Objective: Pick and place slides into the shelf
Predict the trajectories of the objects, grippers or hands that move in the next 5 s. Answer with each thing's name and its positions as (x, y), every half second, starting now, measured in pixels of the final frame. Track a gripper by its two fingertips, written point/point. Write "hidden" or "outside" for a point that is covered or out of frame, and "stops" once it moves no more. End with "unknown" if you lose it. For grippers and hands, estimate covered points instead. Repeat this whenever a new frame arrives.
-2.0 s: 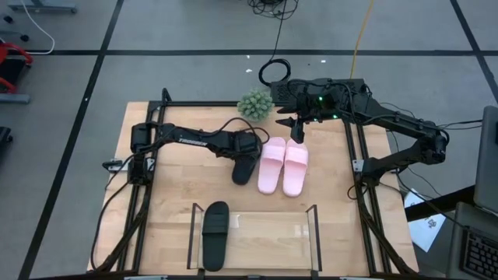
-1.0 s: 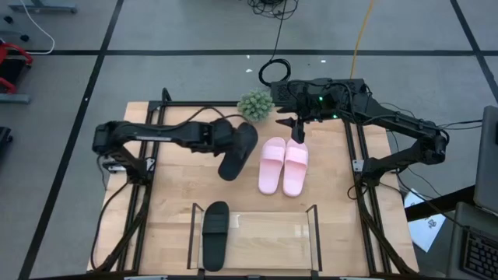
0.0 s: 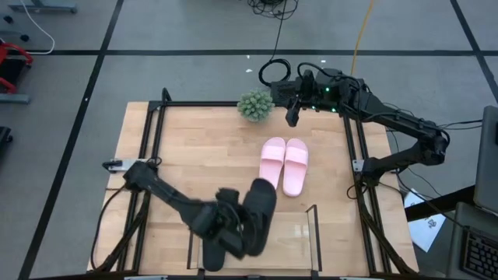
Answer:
black slide sandal: (258, 217) (251, 226) (248, 231) (248, 232) (248, 232) (247, 232) stops
robot's left gripper: (245, 208)/(245, 208) (233, 226)/(233, 226) (235, 224)/(235, 224) (236, 224)/(236, 224) (236, 224)/(236, 224) (234, 228)/(234, 228) (231, 227)/(231, 227) (231, 226)/(231, 226) (229, 230)/(231, 230) stops
robot's right gripper: (274, 97)/(278, 90) (289, 80)/(294, 72) (291, 77)/(296, 69) (291, 77)/(296, 69) (290, 78)/(295, 70) stops

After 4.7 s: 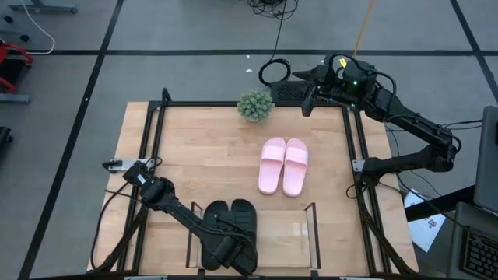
robot's left gripper: (230, 231)/(233, 231) (232, 232)/(235, 232) (231, 232)/(234, 232) (231, 232)/(234, 232) (234, 228)/(237, 228) (223, 203)/(225, 205) (196, 157)/(197, 159) (167, 138)/(167, 141) (152, 128)/(152, 131) stops
robot's right gripper: (288, 82)/(292, 73) (288, 82)/(292, 73) (287, 84)/(291, 76) (287, 84)/(291, 76) (286, 89)/(290, 81) (286, 152)/(282, 141) (269, 209)/(265, 198) (240, 182)/(241, 171) (249, 168)/(251, 160) (266, 170)/(270, 163) (275, 170)/(278, 164)

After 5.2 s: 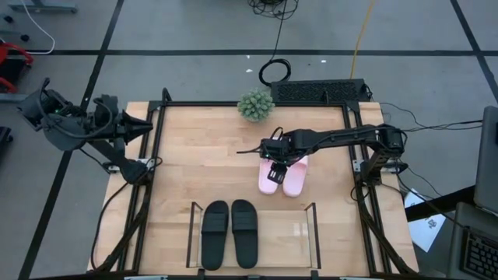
pink slide sandal: (272, 165) (272, 165) (272, 165) (272, 165) (272, 165) (272, 164) (271, 161) (274, 156) (274, 164) (270, 189) (273, 208)
robot's right gripper: (275, 168)/(278, 162) (279, 163)/(282, 156) (275, 164)/(278, 158) (272, 163)/(276, 157) (273, 162)/(276, 155) (274, 156)/(277, 149) (276, 156)/(278, 151) (279, 148)/(279, 148) (278, 144)/(278, 144) (277, 177)/(277, 177) (279, 197)/(279, 197)

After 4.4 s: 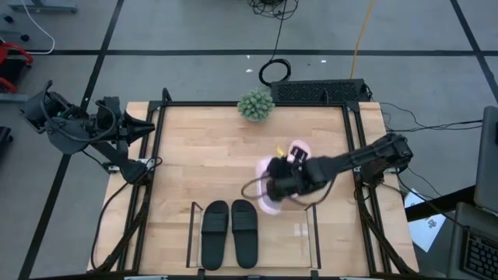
black slide sandal: (244, 233) (244, 233) (244, 233) (246, 232) (248, 231) (247, 230) (245, 230) (246, 230) (247, 227) (250, 226) (254, 224)
black slide sandal: (214, 235) (214, 235) (214, 235) (216, 234) (218, 233) (217, 232) (216, 231) (217, 231) (218, 229) (220, 228) (224, 226)
pink slide sandal: (269, 185) (272, 204) (275, 222) (275, 223) (275, 224) (274, 223) (272, 226) (272, 226) (273, 223) (275, 222) (278, 222)
wooden shelf with black frame: (254, 238) (254, 238) (254, 238) (255, 237) (257, 235) (256, 234) (255, 233) (256, 232) (258, 229) (260, 228) (265, 227)
robot's left gripper: (155, 126)/(156, 129) (157, 129)/(158, 132) (158, 130)/(159, 133) (159, 133)/(160, 136) (161, 134)/(161, 137) stops
robot's right gripper: (276, 168)/(276, 168) (280, 192)/(280, 192) (283, 204)/(283, 204) (281, 210)/(281, 210) (281, 216)/(281, 216) (277, 214)/(277, 214) (275, 210)/(275, 210) (277, 210)/(277, 210) (277, 210)/(277, 210) (279, 210)/(279, 210) (280, 214)/(280, 214)

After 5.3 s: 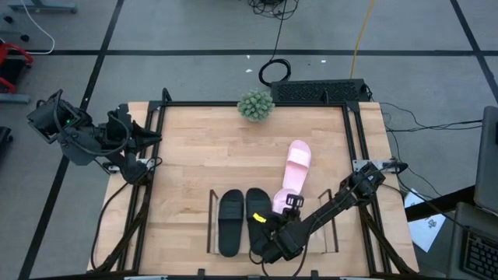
robot's right gripper: (289, 213)/(289, 213) (285, 214)/(285, 214) (286, 213)/(286, 213) (283, 216)/(284, 214) (281, 222)/(283, 216) (280, 227)/(283, 217) (280, 228)/(283, 219) (278, 226)/(281, 215) (290, 176)/(293, 166) (302, 174)/(303, 166) (301, 173)/(303, 165)

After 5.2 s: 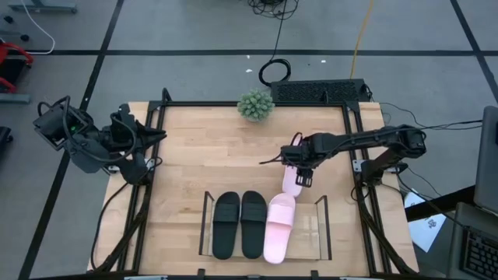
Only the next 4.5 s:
robot's right gripper: (302, 170)/(304, 162) (300, 154)/(303, 148) (301, 152)/(303, 148) (306, 156)/(308, 152) (305, 157)/(307, 153) (302, 159)/(304, 155) (299, 158)/(301, 154) (298, 157)/(301, 153) (297, 153)/(300, 148) (296, 158)/(299, 155)

